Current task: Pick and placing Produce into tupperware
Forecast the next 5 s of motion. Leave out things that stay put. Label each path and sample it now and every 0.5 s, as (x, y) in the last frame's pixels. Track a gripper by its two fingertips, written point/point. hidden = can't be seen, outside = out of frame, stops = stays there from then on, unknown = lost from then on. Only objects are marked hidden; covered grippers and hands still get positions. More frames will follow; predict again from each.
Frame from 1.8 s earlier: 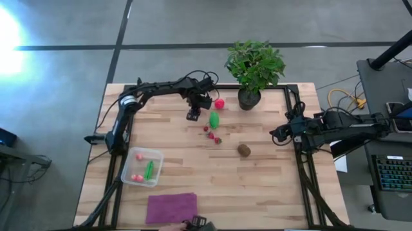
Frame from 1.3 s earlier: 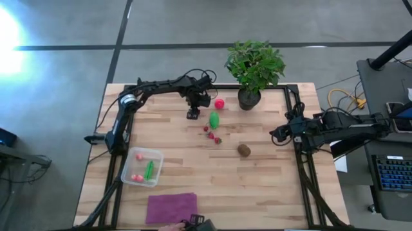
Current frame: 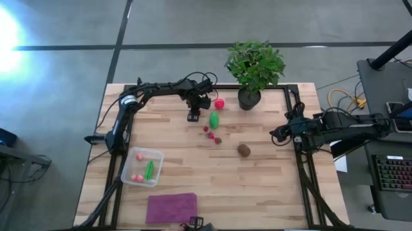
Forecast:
robot's left gripper: (199, 109)/(199, 113) (199, 109)/(199, 113) (200, 111)/(200, 114) (198, 111)/(198, 114) (180, 115)/(182, 118) (146, 150)/(149, 152) (139, 158)/(146, 161) (177, 138)/(182, 146) (189, 128)/(196, 130) (204, 125)/(211, 128) (203, 126)/(208, 128)

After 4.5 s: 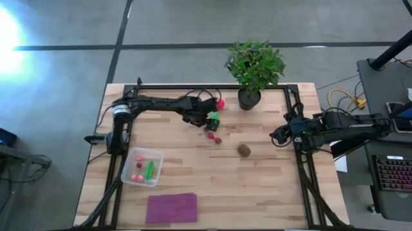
robot's left gripper: (204, 125)/(211, 128) (203, 126)/(208, 128) (204, 125)/(208, 127) (206, 123)/(211, 125) (206, 123)/(211, 125) (207, 124)/(210, 125) (198, 124)/(201, 126) (161, 137)/(165, 138) (148, 165)/(152, 165) (141, 170)/(146, 170) (156, 161)/(165, 162)
robot's right gripper: (269, 134)/(278, 130) (269, 134)/(278, 130) (269, 134)/(278, 130) (269, 134)/(278, 130) (270, 134)/(278, 130) (270, 134)/(278, 130) (270, 135)/(278, 130) (270, 135)/(278, 130) (268, 137)/(276, 132) (265, 140)/(271, 134) (257, 143)/(264, 136)

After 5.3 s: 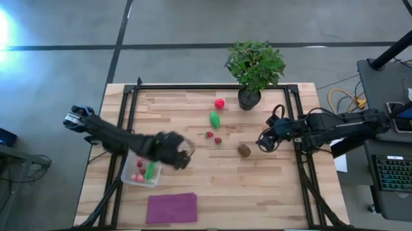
robot's left gripper: (180, 145)/(187, 151) (203, 130)/(204, 139) (211, 132)/(211, 139) (212, 129)/(212, 136) (212, 131)/(212, 138) (212, 131)/(212, 138) (209, 131)/(209, 136) (182, 131)/(183, 136) (143, 151)/(148, 154) (144, 163)/(150, 165) (145, 164)/(155, 168)

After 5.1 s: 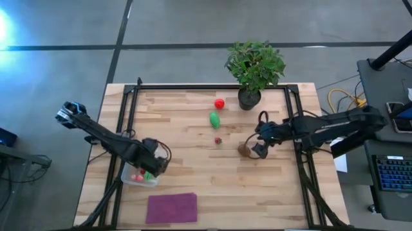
brown kiwi: (244, 150) (244, 150) hidden hidden hidden hidden hidden (205, 140) (195, 140) (180, 140) (173, 139)
robot's left gripper: (150, 161)/(160, 165) (166, 135)/(175, 140) (162, 130)/(170, 135) (162, 130)/(170, 136) (164, 131)/(172, 137) (166, 133)/(175, 139) (166, 132)/(174, 139) (165, 137)/(173, 143) (156, 133)/(165, 139) (151, 146)/(159, 157) (151, 148)/(158, 159)
robot's right gripper: (251, 149)/(257, 139) (244, 155)/(253, 145) (238, 156)/(247, 145) (240, 158)/(249, 147) (240, 157)/(246, 147) (239, 158)/(244, 149) (231, 160)/(236, 152) (209, 149)/(213, 143) (193, 138)/(196, 132) (174, 144)/(176, 141) (163, 142)/(167, 140)

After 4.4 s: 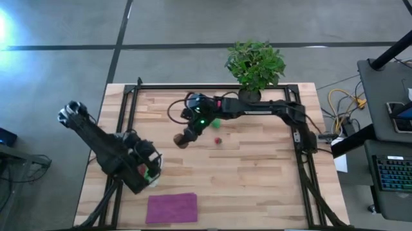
brown kiwi: (181, 141) (174, 140) (168, 139) (163, 137) (160, 135) (158, 133) (159, 133) (160, 136) (160, 138) (161, 137) (161, 133)
robot's left gripper: (154, 144)/(161, 155) (150, 149)/(158, 160) (147, 140)/(154, 151) (143, 138)/(148, 137) (153, 142)/(153, 136) (149, 132)/(147, 127) (152, 149)/(152, 148) (150, 140)/(148, 138) (152, 141)/(150, 139) (155, 141)/(153, 138) (155, 139)/(152, 139)
robot's right gripper: (178, 144)/(181, 141) (163, 141)/(166, 139) (163, 142)/(166, 140) (161, 142)/(163, 139) (158, 139)/(160, 136) (156, 136)/(158, 133) (156, 136)/(159, 133) (158, 139)/(161, 136) (158, 141)/(161, 137) (158, 142)/(161, 137) (160, 138)/(161, 133)

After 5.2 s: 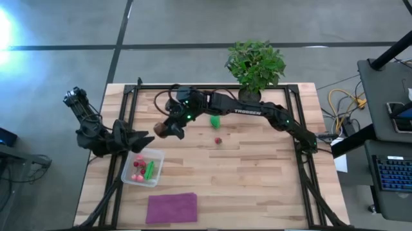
brown kiwi: (161, 130) (160, 131) (160, 132) (160, 137) (160, 137) (160, 136) (159, 135) (160, 142) (158, 167) (140, 171) hidden
robot's left gripper: (156, 141)/(150, 138) (157, 141)/(152, 136) (160, 138)/(155, 133) (165, 138)/(159, 132) (167, 138)/(161, 133) (167, 138)/(161, 133) (166, 137)/(162, 133) (166, 137)/(161, 133) (161, 171)/(161, 171) (140, 172)/(146, 177) (136, 159)/(142, 169)
robot's right gripper: (160, 136)/(161, 128) (159, 135)/(159, 127) (159, 140)/(159, 130) (159, 143)/(158, 134) (159, 143)/(158, 134) (159, 142)/(158, 132) (159, 142)/(158, 132) (165, 146)/(164, 135) (193, 138)/(193, 125) (203, 128)/(204, 115) (207, 126)/(208, 113)

